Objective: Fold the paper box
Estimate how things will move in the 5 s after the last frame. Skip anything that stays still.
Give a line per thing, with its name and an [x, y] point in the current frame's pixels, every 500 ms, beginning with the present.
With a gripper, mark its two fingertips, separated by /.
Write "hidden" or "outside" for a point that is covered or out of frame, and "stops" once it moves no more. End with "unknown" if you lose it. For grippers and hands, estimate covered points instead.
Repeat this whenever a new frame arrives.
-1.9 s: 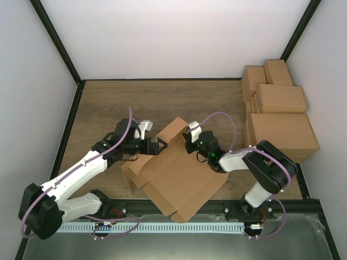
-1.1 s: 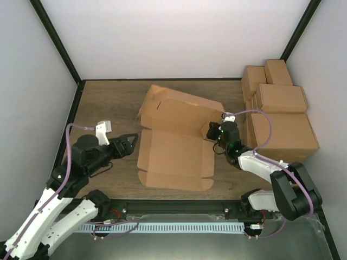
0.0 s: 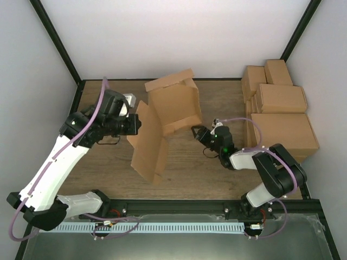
brown cardboard mailer box: [164, 122] [161, 126] [160, 126] [160, 125] [161, 123] [162, 124] [162, 126] [163, 128] [165, 133] [168, 136] [168, 136]
robot's left gripper: [140, 123]/[140, 123] [142, 127]/[142, 127] [142, 127]/[142, 127] [144, 126]/[144, 126] [147, 124]/[147, 124] [147, 126]/[147, 126] [149, 129]/[149, 129] [147, 129]/[148, 130] [146, 131]/[147, 132] [147, 130]/[160, 133] [143, 116]/[159, 116]
robot's right gripper: [192, 127]/[199, 132] [187, 137]/[196, 140] [190, 104]/[202, 100] [185, 85]/[193, 77] [177, 87]/[179, 80] [181, 96]/[183, 93] [180, 97]/[185, 93] [188, 95]/[188, 95] [199, 112]/[199, 112] [203, 118]/[203, 118] [201, 121]/[203, 121]

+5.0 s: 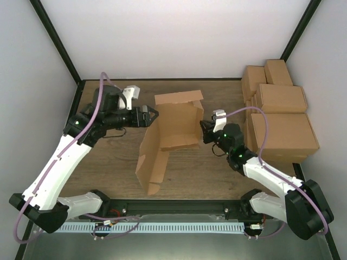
robot's left gripper: [142, 114]/[158, 114] [131, 100]/[144, 96] [131, 99]/[145, 94] [139, 99]/[150, 93] [147, 99]/[152, 95] [148, 106]/[152, 102] [155, 109]/[158, 107] stops
robot's right gripper: [201, 122]/[203, 121] [194, 124]/[206, 120] [194, 121]/[212, 115] [209, 98]/[223, 96] [201, 100]/[210, 100] [198, 103]/[207, 103] [197, 105]/[204, 105] [197, 105]/[204, 105] [208, 101]/[219, 100] [199, 91]/[210, 90] [195, 108]/[202, 108]

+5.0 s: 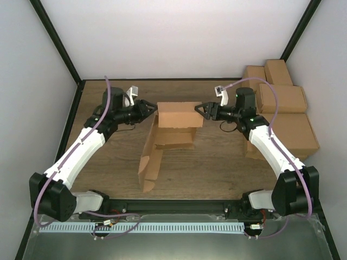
brown cardboard mailer box: [169, 138] [165, 139] [163, 139] [163, 138] [163, 138] [163, 138] [163, 138] [163, 137] [164, 137] [166, 136] [169, 129]
robot's left gripper: [153, 110]/[157, 107] [150, 110]/[156, 105] [155, 110]/[160, 106] [155, 109]/[160, 106] [156, 110]/[161, 107] [156, 110]/[161, 107] [157, 110]/[162, 107] [157, 109]/[162, 107] [158, 109]/[162, 107] [154, 106]/[163, 101] [105, 81]/[118, 77]
robot's right gripper: [195, 108]/[202, 108] [195, 108]/[200, 109] [194, 109]/[198, 109] [193, 108]/[201, 106] [193, 104]/[206, 99] [182, 107]/[193, 90] [185, 122]/[188, 103] [181, 116]/[183, 102] [178, 109]/[179, 101] [179, 101]/[180, 101] [183, 76]/[184, 75]

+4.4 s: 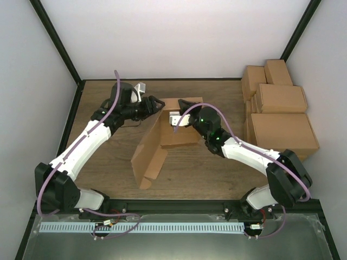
brown cardboard mailer box: [165, 137] [169, 130] [172, 123] [172, 120] [165, 127] [163, 130] [166, 129] [167, 130] stops
robot's left gripper: [156, 109]/[164, 104] [115, 79]/[127, 74] [98, 94]/[114, 89] [127, 140]/[140, 135] [129, 143]/[141, 138] [125, 151]/[140, 143] [118, 155]/[131, 143] [127, 162]/[136, 153] [130, 163]/[139, 154] [131, 152]/[140, 145] [130, 155]/[139, 148]
robot's right gripper: [179, 101]/[179, 101] [180, 83]/[181, 82] [196, 85]/[197, 85] [196, 142]/[197, 142] [193, 142]/[200, 141] [197, 141]/[200, 140] [202, 144]/[202, 143] [199, 142]/[203, 141] [196, 143]/[203, 141] [196, 142]/[206, 140] [178, 140]/[187, 137]

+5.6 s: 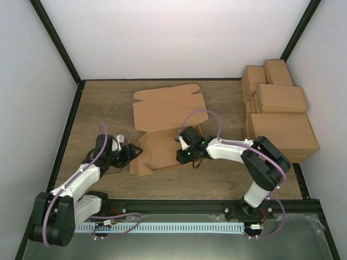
robot's left gripper: [134, 157]/[142, 150] [141, 152]/[146, 150] [137, 155]/[142, 154] [143, 147]/[143, 147] [148, 147]/[158, 147] [155, 149]/[165, 149] [158, 149]/[167, 149] [150, 141]/[160, 140] [117, 150]/[118, 149] [128, 160]/[128, 160] [137, 159]/[137, 158]
robot's right gripper: [177, 159]/[181, 158] [175, 159]/[179, 158] [175, 159]/[179, 157] [175, 159]/[179, 157] [174, 158]/[179, 156] [173, 159]/[178, 157] [173, 160]/[178, 159] [172, 157]/[177, 155] [170, 158]/[174, 157] stops

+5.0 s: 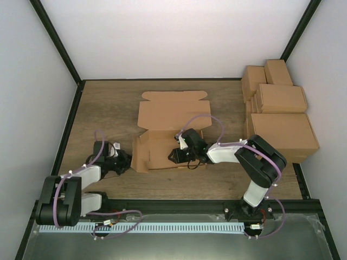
brown cardboard mailer box: [172, 132] [174, 131] [175, 129] [175, 129] [176, 129] [177, 128] [180, 130] stops
robot's left gripper: [137, 159]/[137, 158] [139, 159]/[141, 156] [143, 158]/[147, 153] [146, 156]/[151, 151] [147, 150]/[154, 146] [150, 153]/[153, 152] [153, 152]/[154, 152] [155, 153]/[155, 153] [155, 154]/[158, 154] [153, 152]/[161, 151] [146, 149]/[161, 146]
robot's right gripper: [169, 158]/[173, 157] [168, 158]/[173, 157] [168, 158]/[173, 157] [168, 158]/[173, 158] [168, 158]/[173, 158] [170, 159]/[174, 158] [170, 155]/[176, 154] [166, 157]/[166, 157] [160, 162]/[160, 162] [158, 162]/[158, 162] [157, 162]/[157, 162]

